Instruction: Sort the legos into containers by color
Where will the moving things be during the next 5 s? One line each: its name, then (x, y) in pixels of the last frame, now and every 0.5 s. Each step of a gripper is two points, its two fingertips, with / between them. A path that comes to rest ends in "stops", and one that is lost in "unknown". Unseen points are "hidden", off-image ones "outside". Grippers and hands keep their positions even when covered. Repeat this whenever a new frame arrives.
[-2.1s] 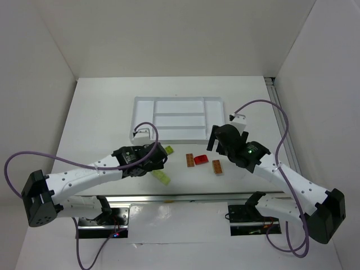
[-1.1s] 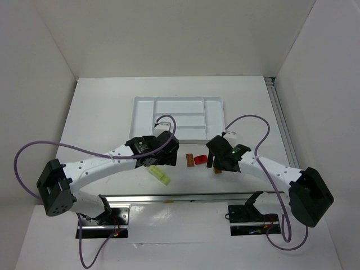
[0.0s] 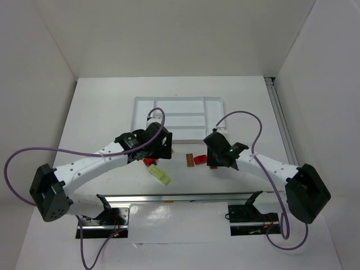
orange flat brick: (213, 163) (187, 143) (181, 147) (180, 149) (181, 148) (181, 146) (183, 145) hidden (213, 110) (214, 111) (215, 113)
lime green brick: hidden (181, 147) (178, 152) (177, 154) (177, 153) (174, 145) (159, 128) (145, 113) (144, 109) (139, 113) (142, 113)
robot's left gripper: (150, 152)/(169, 153) (163, 133)/(174, 140) (170, 142)/(172, 156) (176, 144)/(176, 158) (179, 150)/(179, 155) (177, 146)/(177, 150) (158, 127)/(161, 129) (140, 115)/(146, 113) (142, 110)/(147, 108) (138, 111)/(151, 108) (144, 111)/(156, 109)
robot's right gripper: (209, 161)/(216, 161) (183, 145)/(187, 142) (179, 152)/(181, 148) (178, 154)/(179, 150) (178, 153)/(180, 149) (179, 150)/(181, 146) (185, 137)/(190, 135) (200, 113)/(206, 114) (210, 105)/(216, 106) (208, 103)/(220, 106) (191, 122)/(204, 122)

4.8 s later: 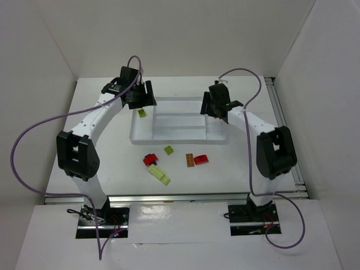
orange flat brick: (190, 160) (190, 160) (190, 160) (186, 162) (196, 139) (208, 120) (211, 119) hidden (211, 119) stops
robot's left gripper: (143, 107)/(155, 104) (143, 117)/(155, 115) (143, 117)/(156, 115) (144, 117)/(156, 115) (149, 116)/(161, 115) (152, 144)/(166, 144) (143, 148)/(159, 149) (136, 144)/(152, 143) (137, 140)/(153, 139) (138, 137)/(154, 136) (140, 136)/(155, 135)
robot's right gripper: (203, 111)/(215, 113) (183, 158)/(197, 156) (182, 161)/(195, 159) (184, 160)/(189, 159) (192, 138)/(198, 137) (207, 114)/(213, 114) (209, 113)/(221, 114) (201, 140)/(218, 140) (197, 163)/(214, 162) (200, 163)/(217, 160) (202, 157)/(208, 155)

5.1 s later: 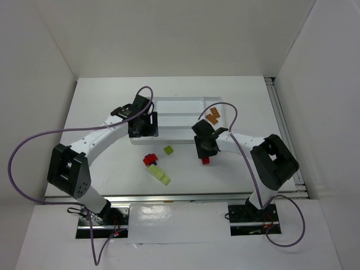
red curved brick: (205, 158) (198, 137) (188, 106) (186, 107) stops
robot's left gripper: (140, 136)/(156, 135) (133, 131)/(149, 129) (131, 141)/(146, 139) (137, 153)/(152, 150) (139, 156)/(156, 156) (139, 158)/(154, 159) (140, 157)/(156, 157) (149, 156)/(162, 155) stops
robot's right gripper: (201, 157)/(207, 156) (194, 127)/(201, 126) (185, 104)/(191, 104) (183, 102)/(196, 102) (193, 101)/(208, 102) (191, 106)/(206, 106) (190, 107)/(205, 106) (191, 108)/(205, 108) stops

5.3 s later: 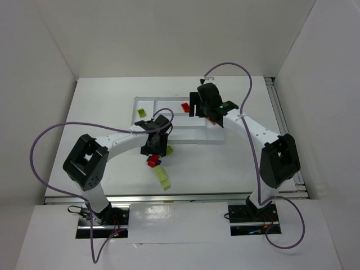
red brick: (154, 160) (153, 160) (153, 161) (155, 153) (161, 135) (166, 119) (166, 119) (163, 118) (168, 111) (173, 106) (173, 106)
dark blue flat brick: (154, 161) (154, 161) (154, 161) (156, 153) (163, 134) (169, 118) (169, 118) (182, 115) (203, 111) (210, 109) (204, 114)
robot's left gripper: (149, 155)/(161, 156) (150, 157)/(160, 158) (150, 159)/(158, 160) (151, 142)/(158, 143) (160, 117)/(166, 116) (165, 116)/(170, 116) (164, 118)/(170, 117) (160, 115)/(166, 114) (165, 110)/(171, 109) (172, 100)/(177, 98) (168, 104)/(180, 100)
robot's right gripper: (191, 111)/(206, 111) (191, 111)/(205, 111) (190, 112)/(205, 111) (190, 113)/(205, 113) (188, 117)/(199, 117) (171, 125)/(178, 124) (172, 120)/(173, 120) (181, 116)/(182, 116) (206, 109)/(207, 110) (209, 110)/(211, 110) (208, 110)/(210, 111)

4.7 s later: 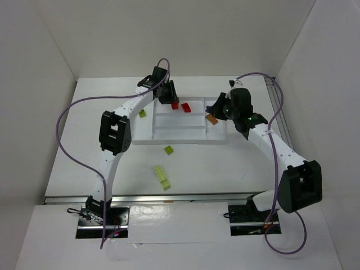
dark blue flat brick: (211, 110) (200, 117) (187, 117) (178, 121) hidden hidden (176, 123) hidden hidden (176, 123) (176, 123)
small lime green square brick: (169, 150) (169, 150) (169, 150) (169, 150) (169, 150) (169, 150) hidden hidden (137, 119) stops
robot's left gripper: (172, 103)/(177, 101) (167, 102)/(180, 99) (144, 105)/(158, 101) (141, 116)/(155, 112) (132, 115)/(147, 110) (124, 115)/(138, 110) (121, 116)/(135, 111) (112, 116)/(126, 109) (102, 118)/(116, 110) (104, 122)/(117, 114) (105, 121)/(118, 114)
robot's right gripper: (210, 110)/(212, 110) (200, 115)/(202, 116) (183, 118)/(185, 118) (177, 114)/(190, 116) (162, 138)/(175, 133) (164, 158)/(176, 151) (166, 154)/(172, 151) (147, 126)/(153, 123) (146, 127)/(157, 122) (152, 174)/(166, 162) (157, 180)/(167, 172)

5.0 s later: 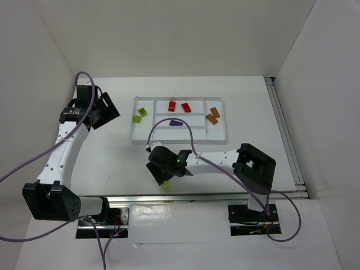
long pale lime brick: hidden hidden (183, 116) (180, 124) (179, 126) (178, 126) (176, 124) (170, 120) (169, 140) (169, 162) (170, 158)
short pale lime brick: (165, 184) (171, 167) (184, 129) (183, 136) (182, 138) (183, 138) (184, 136) (190, 133) (201, 133) (205, 134) (205, 134)
robot's left gripper: (105, 122)/(118, 114) (113, 122)/(126, 115) (149, 125)/(156, 124) (172, 131)/(175, 133) (177, 129)/(177, 132) (178, 132)/(178, 132) (175, 128)/(175, 129) (170, 126)/(171, 126) (165, 148)/(169, 148) (162, 165)/(171, 167) (163, 145)/(177, 148)
robot's right gripper: (157, 180)/(167, 172) (159, 164)/(165, 161) (182, 125)/(186, 124) (181, 127)/(183, 126) (181, 130)/(183, 129) (181, 131)/(182, 130) (183, 128)/(184, 127) (186, 125)/(189, 125) (200, 126)/(206, 127) stops

